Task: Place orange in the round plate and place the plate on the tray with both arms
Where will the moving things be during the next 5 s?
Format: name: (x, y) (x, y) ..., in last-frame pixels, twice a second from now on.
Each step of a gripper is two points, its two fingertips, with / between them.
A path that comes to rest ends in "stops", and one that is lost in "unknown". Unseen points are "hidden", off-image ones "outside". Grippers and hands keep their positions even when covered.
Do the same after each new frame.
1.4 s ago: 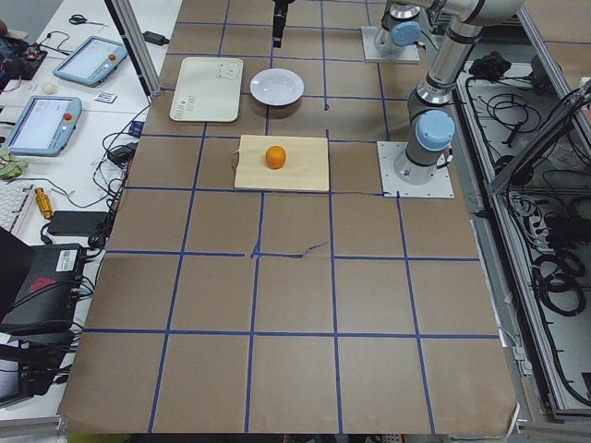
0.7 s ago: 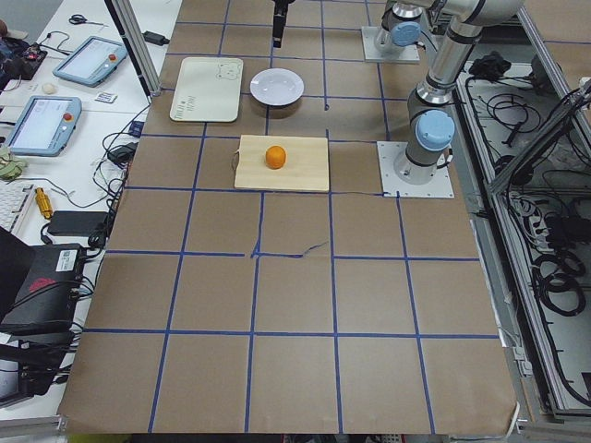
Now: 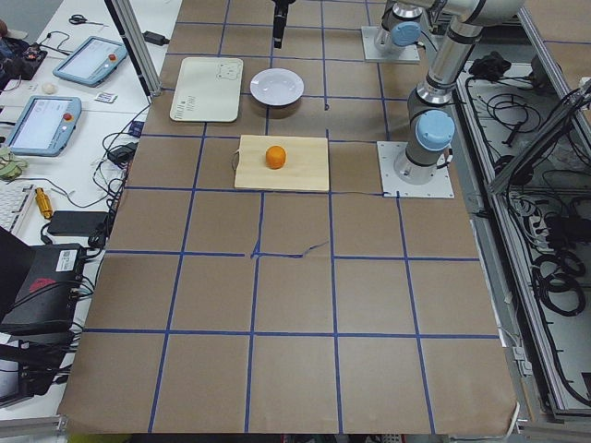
orange: (275, 157) (275, 157) (275, 157) (275, 157) (275, 157) (275, 157) (275, 154) (274, 136) (273, 118) (275, 103) (276, 88)
robot's left gripper: (278, 48)/(281, 31) (277, 53)/(280, 36) (282, 80)/(283, 64) (276, 132)/(279, 115) (280, 156)/(283, 139) (275, 161)/(280, 145) (273, 162)/(277, 149) (268, 154)/(271, 140) (274, 127)/(271, 115) (283, 99)/(275, 89) (284, 87)/(272, 78)

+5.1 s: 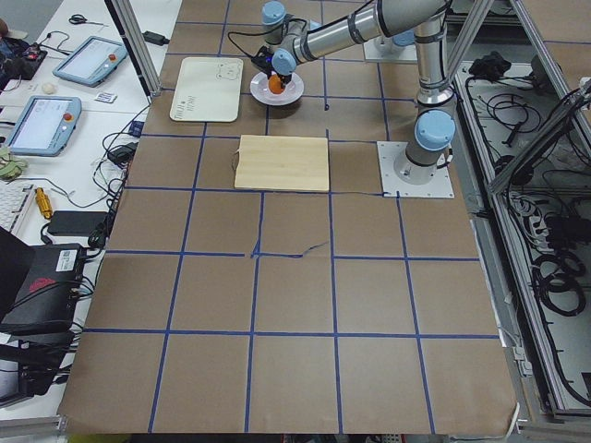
orange: (276, 84) (276, 86) (276, 88) (276, 89) (275, 89) (275, 89) (275, 89) (275, 89) (274, 89) (271, 89) (260, 85)
white round plate: (277, 87) (277, 87) (277, 87) (277, 87) (277, 87) (277, 87) (277, 87) (277, 87) (276, 87) (273, 86) (263, 83)
robot's left gripper: (284, 87)/(272, 79) (283, 86)/(267, 74) (271, 72)/(258, 56) (270, 50)/(264, 32) (268, 53)/(276, 36) (268, 51)/(279, 36) (266, 57)/(270, 40) (263, 52)/(266, 33) (264, 54)/(266, 35) (263, 67)/(264, 46) (262, 70)/(263, 50)
robot's right gripper: outside outside outside (262, 21)/(265, 14) (265, 52)/(270, 48) (270, 67)/(275, 63) (272, 75)/(277, 72) (274, 78)/(280, 76) (278, 82)/(280, 81) (277, 80)/(278, 79) (270, 73)/(271, 73)

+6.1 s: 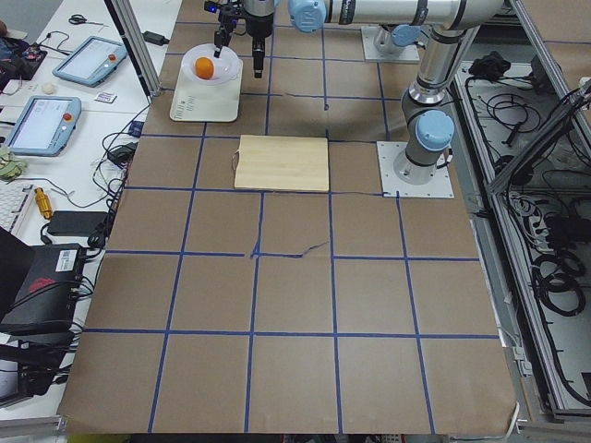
orange: (204, 68) (197, 79) (198, 81) stops
white round plate: (211, 65) (204, 76) (203, 79) stops
robot's left gripper: (259, 78)/(259, 59) (263, 71)/(263, 52) (271, 72)/(271, 53) stops
robot's right gripper: (222, 57)/(223, 57) (212, 68)/(212, 68) (212, 69)/(213, 68) (206, 46)/(215, 45) (210, 26)/(219, 23) (223, 6)/outside outside outside stops

